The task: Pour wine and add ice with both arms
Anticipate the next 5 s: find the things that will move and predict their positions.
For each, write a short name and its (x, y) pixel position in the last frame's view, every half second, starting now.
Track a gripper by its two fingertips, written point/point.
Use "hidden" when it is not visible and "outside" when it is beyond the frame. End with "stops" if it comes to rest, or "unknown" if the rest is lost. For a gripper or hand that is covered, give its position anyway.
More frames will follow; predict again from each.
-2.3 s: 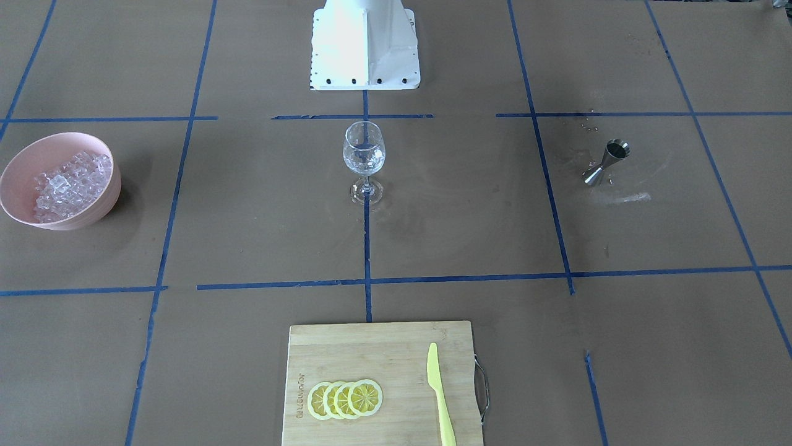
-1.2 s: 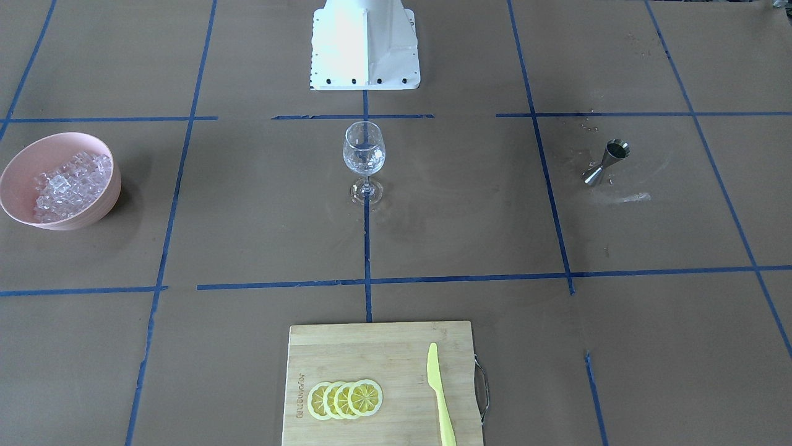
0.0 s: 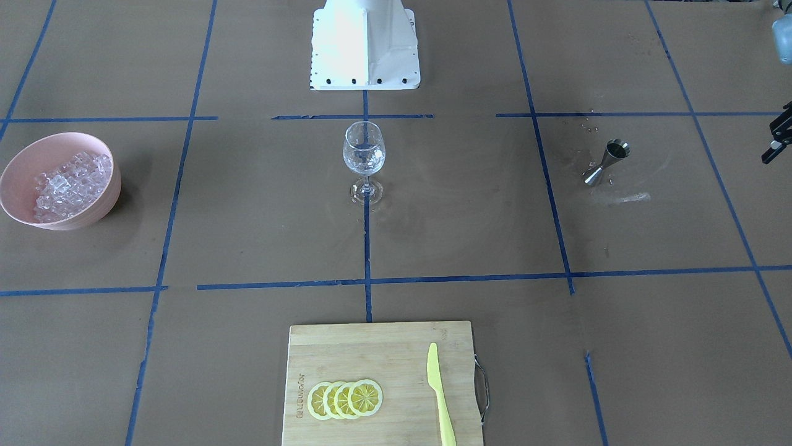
robot's left gripper: outside/(768, 159) (730, 172)/(686, 154) (723, 144)/(679, 126) (685, 145)/(644, 130) (645, 149)/(605, 136) (629, 158)/(589, 149) (641, 162)/(599, 158) (622, 171)/(581, 168) (626, 173)/(587, 170) (618, 176)/(594, 174) (612, 177)/(602, 176)

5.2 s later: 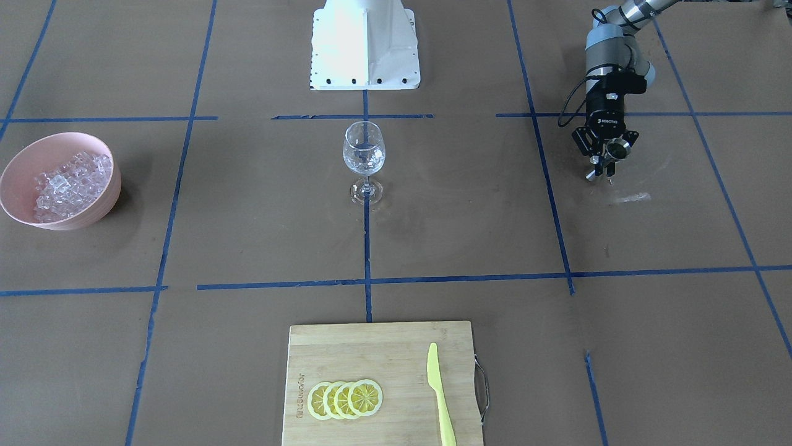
steel jigger: (608, 160) (559, 151) (511, 142) (467, 131) (439, 120) (421, 125) (407, 129) stops
robot's left gripper: (610, 175)/(600, 175) (586, 164)/(576, 162) (519, 156)/(509, 154) (465, 152)/(455, 149) (439, 138)/(428, 135) (417, 140)/(407, 138) (408, 149)/(400, 147) (406, 151)/(399, 149) (407, 153)/(400, 152) stops

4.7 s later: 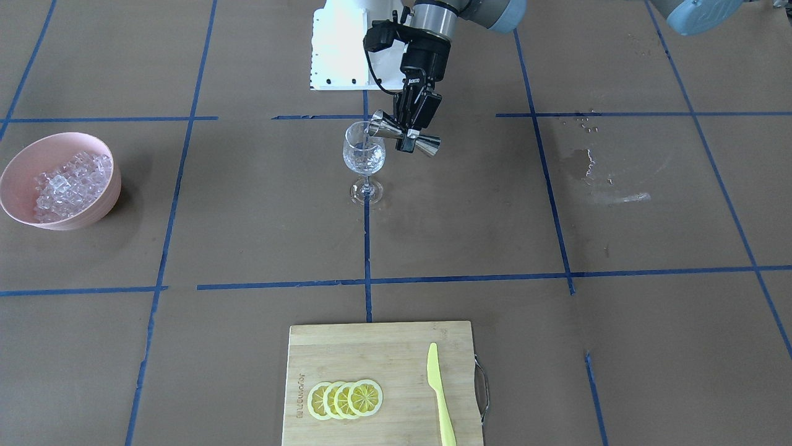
steel jigger: (405, 134) (405, 135) (405, 136) (405, 135) (406, 134) (447, 139) (494, 146) (538, 151) (580, 156) (623, 161) (620, 160)
robot's left gripper: (407, 153)/(402, 152) (407, 155)/(405, 155) (405, 156)/(404, 156) (407, 155)/(408, 155) (407, 153)/(408, 153) (419, 146)/(416, 146) (482, 160)/(472, 159) (588, 176)/(577, 175) (635, 179)/(624, 177) (623, 179)/(614, 177) (619, 179)/(609, 177)

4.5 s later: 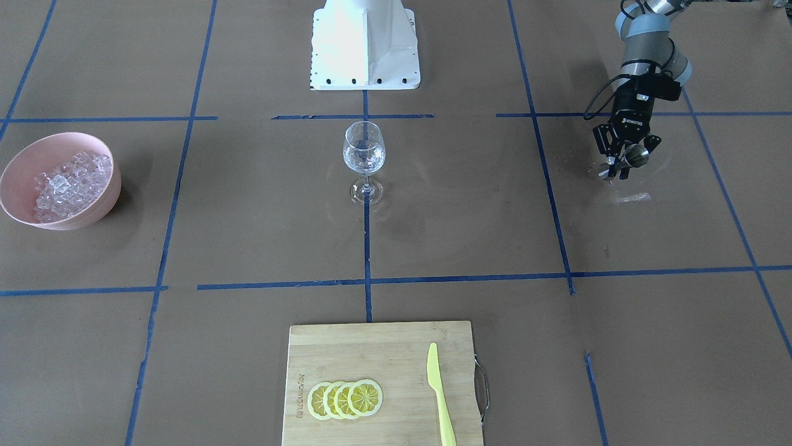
steel jigger: (625, 161) (620, 160) (615, 159) (611, 158) (609, 155) stops
robot's left gripper: (623, 179)/(614, 177) (618, 178)/(609, 176) (611, 176)/(602, 174) (609, 176)/(600, 173) (608, 175)/(596, 172) (613, 175)/(590, 169) (614, 173)/(585, 165) (616, 161)/(583, 150) (618, 149)/(586, 137) (669, 138)/(633, 129) (702, 140)/(664, 133)
robot's right gripper: outside outside outside outside outside outside outside outside outside outside (0, 156)/outside

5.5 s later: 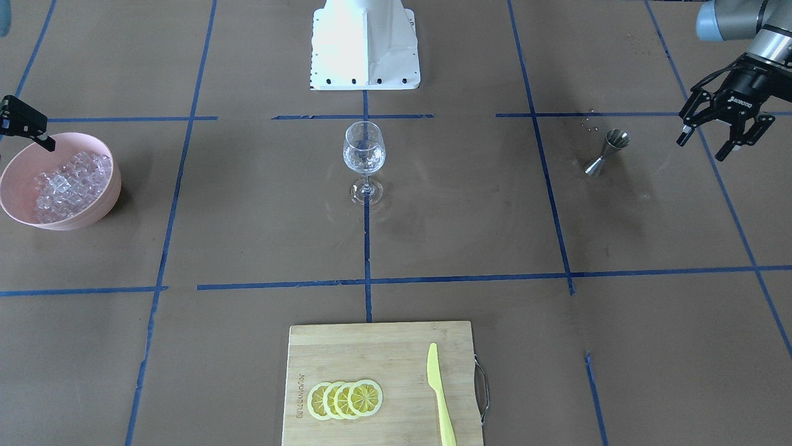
clear ice cube: (61, 183) (61, 183) (61, 183) (61, 183) (61, 183) (61, 183) (62, 183) (63, 181) (63, 176) (145, 173) (222, 160)
robot's left gripper: (717, 158)/(681, 145) (726, 161)/(687, 144) (724, 161)/(687, 146) (727, 163)/(690, 149) (729, 163)/(692, 149) (730, 164)/(693, 150) (732, 165)/(694, 151) (732, 165)/(694, 151) (732, 165)/(694, 151) (726, 163)/(689, 148) (743, 170)/(700, 153)
robot's right gripper: (52, 148)/(2, 161) (79, 163)/(27, 176) (81, 173)/(30, 186) (83, 167)/(40, 180) (84, 169)/(41, 182) (82, 174)/(43, 185) (81, 178)/(49, 187) (72, 180)/(60, 184) (73, 174)/(60, 179) (143, 175)/(130, 177) (238, 164)/(225, 166)

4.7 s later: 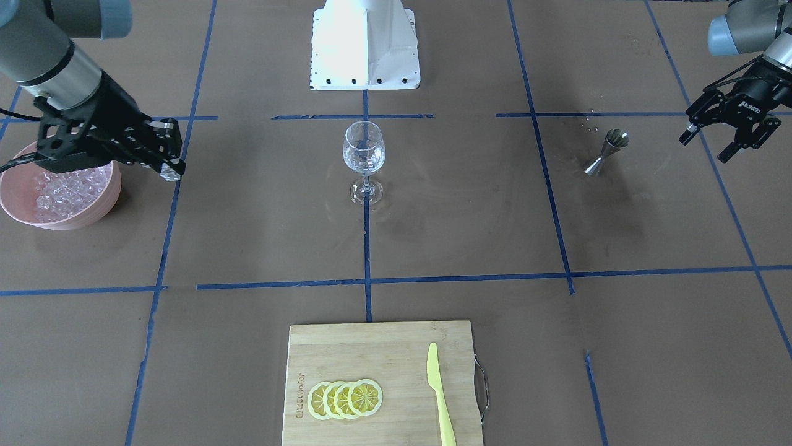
clear ice cube: (171, 172) (246, 155) (317, 138) (335, 135) (352, 131) (364, 132) (364, 143) (364, 153) stops
robot's left gripper: (721, 160)/(684, 144) (760, 177)/(715, 160) (766, 178)/(721, 161) (766, 178)/(722, 161) (767, 179)/(723, 162) (768, 178)/(724, 161) (773, 179)/(728, 162) outside/(753, 171) outside outside outside
robot's right gripper: (179, 172)/(166, 174) (266, 158)/(253, 159) (329, 140)/(316, 141) (352, 132)/(339, 132) (369, 128)/(356, 129) (381, 131)/(352, 132) (345, 133)/(298, 133) (197, 165)/(147, 167) (18, 182)/outside outside outside

